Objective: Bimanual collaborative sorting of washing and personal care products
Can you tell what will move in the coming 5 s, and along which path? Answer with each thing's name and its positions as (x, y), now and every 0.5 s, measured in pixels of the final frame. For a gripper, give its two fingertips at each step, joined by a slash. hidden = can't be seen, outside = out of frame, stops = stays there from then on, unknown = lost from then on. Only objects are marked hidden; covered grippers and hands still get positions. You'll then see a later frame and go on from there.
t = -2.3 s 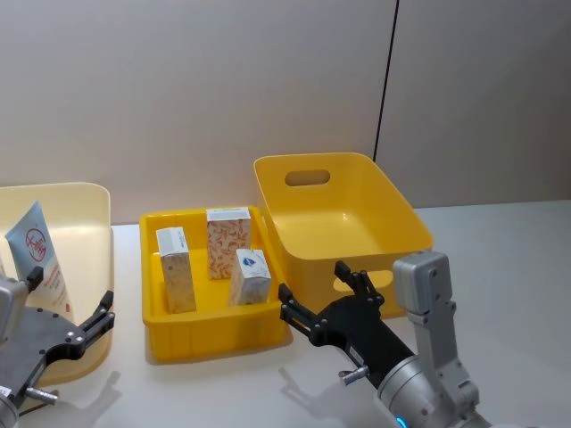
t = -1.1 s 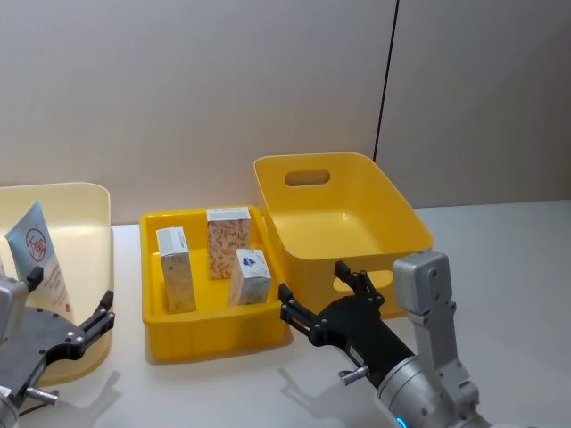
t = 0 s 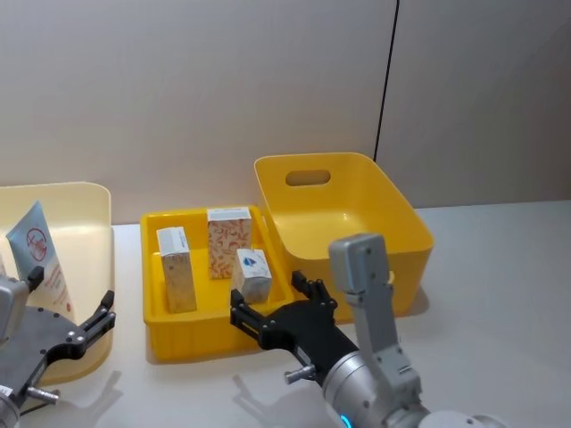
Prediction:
white soap box with blue logo: (251, 279) (251, 279) (251, 279) (250, 279) (248, 279) (237, 280) (232, 280) (250, 241) (273, 193) (306, 147) (344, 155)
right gripper: (236, 294)/(297, 276) (232, 288)/(294, 276) (228, 279)/(290, 269) (220, 278)/(280, 268) (211, 281)/(270, 271) (212, 281)/(256, 274) (217, 280)/(248, 276) (237, 237)/(266, 234) (260, 183)/(289, 181) (294, 132)/(323, 131) (331, 139)/(360, 140)

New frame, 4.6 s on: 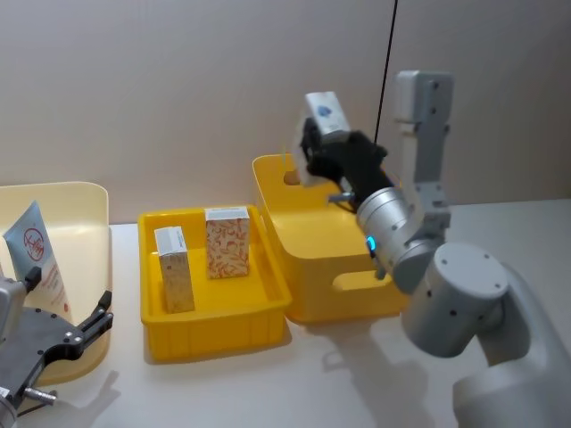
white soap box with blue logo: (321, 139) (350, 159) (359, 235) (358, 268) stops
left gripper: (36, 270)/(107, 294) (36, 270)/(107, 294) (37, 270)/(108, 294) (37, 270)/(108, 294) (37, 270)/(109, 294) (37, 270)/(109, 294) (3, 262)/(78, 287) (0, 256)/(46, 280) (0, 250)/(28, 272) (0, 247)/(41, 266) (0, 244)/(54, 261)
right gripper: (310, 124)/(338, 124) (337, 143)/(365, 143) (351, 159)/(389, 160) (344, 165)/(400, 166) (349, 156)/(404, 157) (376, 144)/(428, 144) (390, 140)/(442, 139) stops

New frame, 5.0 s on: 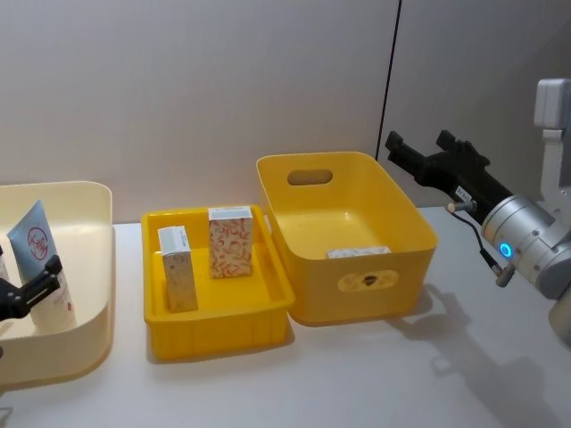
blue and white facial cleanser tube: (41, 267) (41, 267) (37, 267) (32, 267) (30, 267) (30, 267) (24, 262) (11, 206) (9, 148) (16, 127) (21, 118)
left gripper: (0, 244)/(55, 260) (0, 244)/(56, 258) (2, 245)/(50, 254) (15, 247)/(42, 253) (20, 248)/(39, 252) (20, 248)/(39, 252) (13, 239)/(32, 243) (0, 182)/(16, 189) (0, 116)/(3, 124) (0, 93)/(7, 102) (0, 84)/(11, 93)
right gripper: (393, 137)/(444, 136) (390, 137)/(441, 136) (389, 137)/(440, 136) (389, 137)/(440, 136) (389, 137)/(440, 136) (389, 137)/(440, 136) (389, 137)/(440, 136) (390, 137)/(441, 136) (385, 137)/(436, 135) (349, 139)/(398, 134) (304, 145)/(349, 132)

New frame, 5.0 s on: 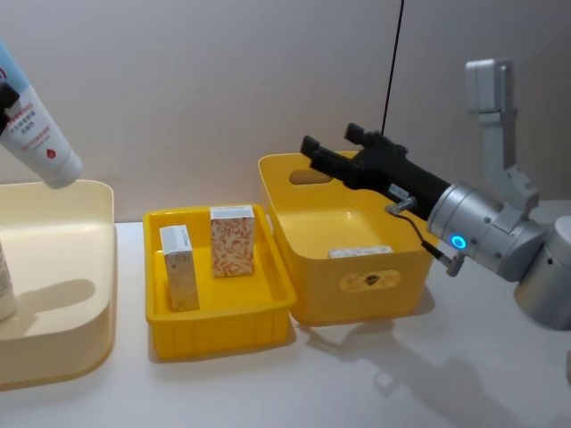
blue and white facial cleanser tube: (20, 119) (21, 117) (28, 116) (43, 116) (68, 117) (86, 122) (93, 129) (97, 133) (99, 135) stops
left gripper: (0, 84)/(11, 93) (0, 82)/(11, 91) (5, 85)/(19, 94) (19, 89)/(35, 98) (48, 91)/(64, 100) (73, 95)/(89, 105) (83, 102)/(99, 112) (88, 106)/(103, 116) stops
right gripper: (308, 144)/(352, 132) (257, 156)/(295, 134) (232, 163)/(268, 136) (214, 167)/(248, 138) (202, 172)/(235, 140) (173, 188)/(203, 148) (146, 192)/(178, 150) (126, 190)/(161, 149) (106, 193)/(143, 153) (94, 196)/(130, 158) (95, 191)/(122, 166)

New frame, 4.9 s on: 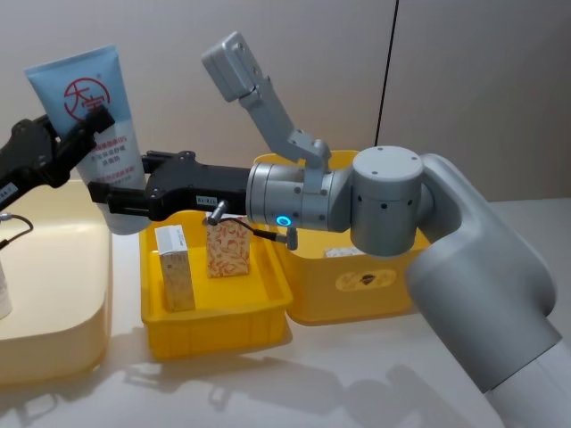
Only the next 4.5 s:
blue and white facial cleanser tube: (99, 138) (100, 139) (124, 130) (164, 115) (204, 100) (255, 99) (314, 109) (372, 119) (380, 169) (370, 209)
left gripper: (89, 107)/(105, 117) (89, 107)/(105, 117) (89, 105)/(108, 119) (90, 101)/(113, 123) (90, 97)/(118, 127) (90, 95)/(120, 128) (90, 95)/(120, 128) (90, 95)/(120, 128) (87, 96)/(117, 128) (85, 96)/(115, 128)
right gripper: (95, 191)/(122, 166) (95, 190)/(122, 166) (119, 179)/(145, 158) (159, 163)/(185, 142) (199, 147)/(225, 127) (250, 143)/(276, 126) (307, 148)/(334, 134) (365, 152)/(393, 143) (360, 164)/(399, 149) (353, 171)/(400, 149)

